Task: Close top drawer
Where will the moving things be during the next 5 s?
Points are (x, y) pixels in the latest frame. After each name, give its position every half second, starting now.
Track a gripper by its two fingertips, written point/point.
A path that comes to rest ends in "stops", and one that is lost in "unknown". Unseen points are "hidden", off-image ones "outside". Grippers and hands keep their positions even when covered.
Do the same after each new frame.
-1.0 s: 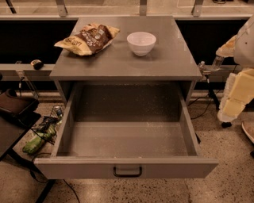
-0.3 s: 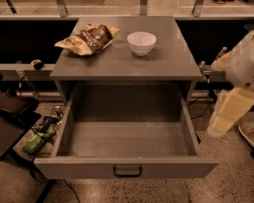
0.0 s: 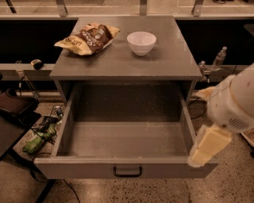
gray top drawer with black handle: (127, 130) (127, 130) (127, 130) (127, 129) (127, 126) (127, 123) (127, 120) (127, 114) (127, 108) (127, 106) (127, 102)
white gripper with yellow fingers: (194, 94)/(193, 164) (183, 150)/(180, 186) outside outside (169, 170)/(162, 182) (168, 165)/(162, 177) (165, 154)/(160, 164) (162, 147)/(158, 155) (162, 143)/(158, 151) (162, 135)/(158, 141) (162, 125)/(158, 131)

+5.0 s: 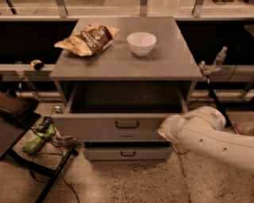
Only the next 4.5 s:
gray top drawer with black handle: (127, 102) (127, 100) (127, 98) (127, 96) (127, 93) (127, 92) (127, 92) stops
white gripper with yellow fingers: (162, 125)/(158, 131) (162, 122)/(157, 128) (162, 118)/(157, 124) (161, 114)/(156, 121) (161, 109)/(155, 117) (160, 109)/(155, 121) (159, 109)/(154, 125) (159, 108)/(154, 128) (160, 106)/(154, 128) (158, 108)/(154, 122)

